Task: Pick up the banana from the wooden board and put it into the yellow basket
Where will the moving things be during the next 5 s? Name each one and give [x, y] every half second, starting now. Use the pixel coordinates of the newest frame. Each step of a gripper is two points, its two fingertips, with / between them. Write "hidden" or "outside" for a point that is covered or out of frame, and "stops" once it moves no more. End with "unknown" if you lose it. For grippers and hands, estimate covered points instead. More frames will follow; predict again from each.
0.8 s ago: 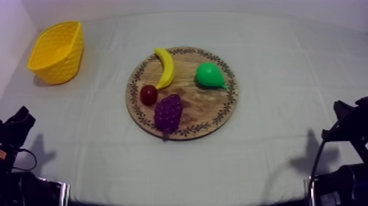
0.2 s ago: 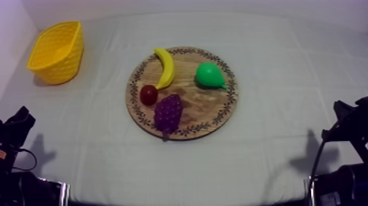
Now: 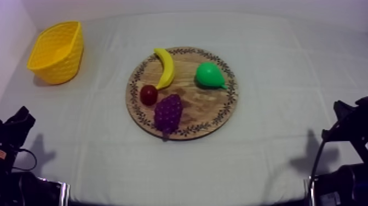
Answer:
robot's left gripper: [26, 110]/[26, 110] [25, 110]/[25, 110] [32, 108]/[32, 108] [29, 79]/[29, 79] [45, 22]/[45, 22] outside [136, 13]/[138, 12] [141, 31]/[163, 31] [143, 43]/[175, 43] [155, 58]/[184, 60] [156, 64]/[182, 65]

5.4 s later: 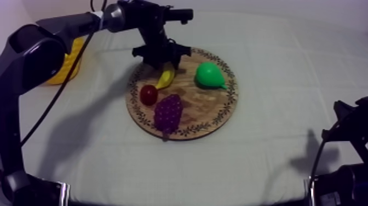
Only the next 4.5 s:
yellow banana: [167, 68] [163, 70] [151, 41] [108, 32] [58, 30] [45, 39] [54, 51] [55, 53] stops
robot's left gripper: [158, 68]/[178, 69] [162, 70]/[174, 71] [153, 41]/[167, 41] [95, 2]/outside [42, 16]/[53, 12] [36, 32]/[52, 27] [26, 37]/[51, 28] [18, 44]/[36, 38] [13, 77]/[15, 77] [28, 99]/[28, 99]

